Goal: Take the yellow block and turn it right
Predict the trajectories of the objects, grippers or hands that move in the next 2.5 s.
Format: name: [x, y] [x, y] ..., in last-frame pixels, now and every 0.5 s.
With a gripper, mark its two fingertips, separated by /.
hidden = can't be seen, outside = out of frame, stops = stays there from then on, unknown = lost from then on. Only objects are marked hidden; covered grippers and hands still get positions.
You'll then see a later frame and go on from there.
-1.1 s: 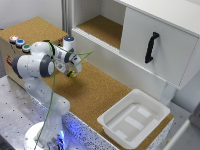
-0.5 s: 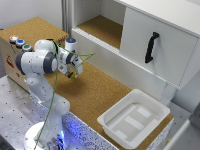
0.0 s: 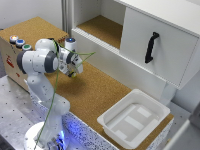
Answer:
yellow block: [73, 74] [73, 73] [74, 72] [75, 72] [76, 74] [78, 75]
gripper: [76, 72]/[71, 69] [74, 70]/[72, 68] [75, 68]/[72, 66] [76, 69]/[75, 67] [77, 70]/[78, 67] [77, 73]/[79, 70]

